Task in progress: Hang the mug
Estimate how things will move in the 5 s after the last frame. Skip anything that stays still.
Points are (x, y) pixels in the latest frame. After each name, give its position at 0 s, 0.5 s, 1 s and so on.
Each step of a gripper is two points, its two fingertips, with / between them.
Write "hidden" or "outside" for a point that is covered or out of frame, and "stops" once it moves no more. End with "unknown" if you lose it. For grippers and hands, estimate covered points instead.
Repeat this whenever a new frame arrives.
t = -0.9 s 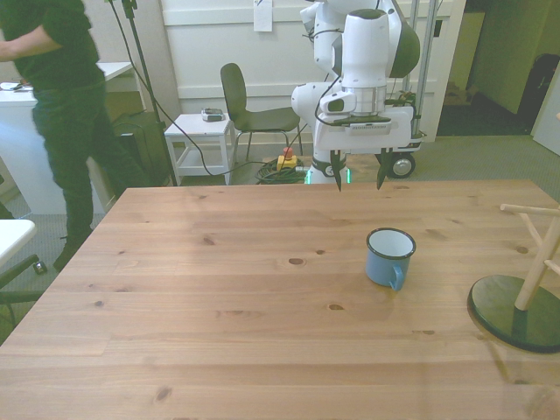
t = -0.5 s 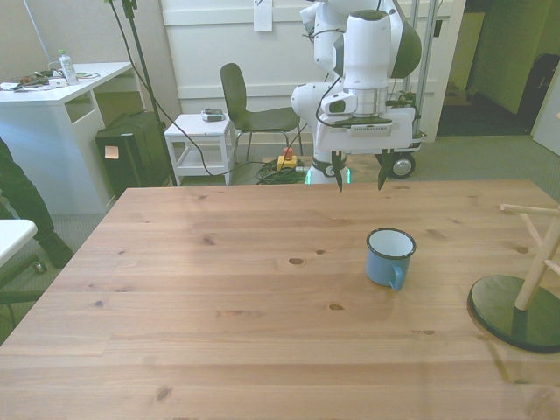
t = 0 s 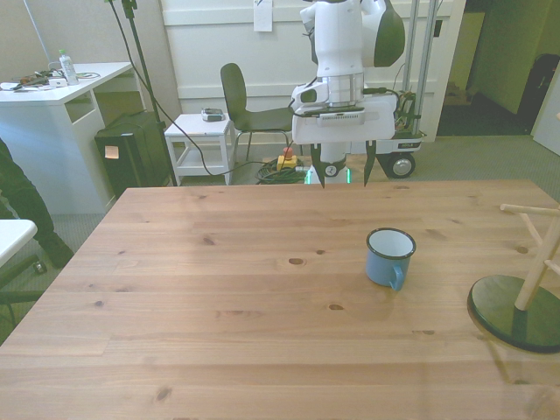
blue enamel mug: (389, 258) (389, 258) (389, 258) (389, 258) (389, 258) (388, 258) (383, 255) (380, 244) (393, 211) (405, 177) (417, 153)
robot gripper: (324, 187)/(365, 186) (332, 205)/(375, 206) (340, 223)/(385, 225) (334, 239)/(377, 243) (333, 243)/(376, 249) (339, 245)/(373, 249) (348, 247)/(364, 249) (357, 242)/(361, 242) (368, 210)/(371, 210) (378, 179)/(382, 178) (388, 155)/(393, 155)

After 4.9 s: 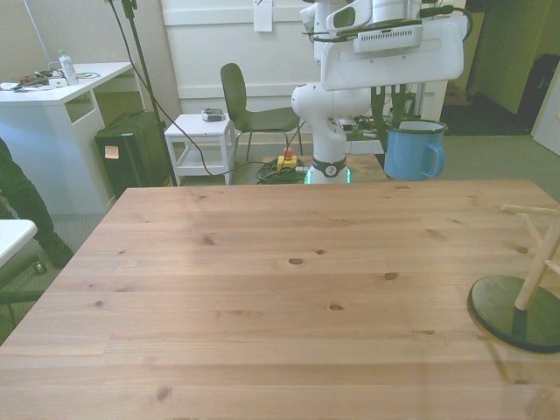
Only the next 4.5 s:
blue enamel mug: (415, 150) (428, 163) (440, 172) (445, 175) (450, 177) (474, 184) (498, 192) (514, 199) (507, 213) (513, 228)
robot gripper: (386, 153)/(390, 152) (396, 165)/(402, 164) (410, 174)/(415, 174) (414, 176)/(419, 176) (418, 178)/(423, 178) (442, 185)/(447, 185) (466, 192)/(471, 191) (481, 198)/(487, 197) (471, 200)/(483, 200) (449, 196)/(482, 200)

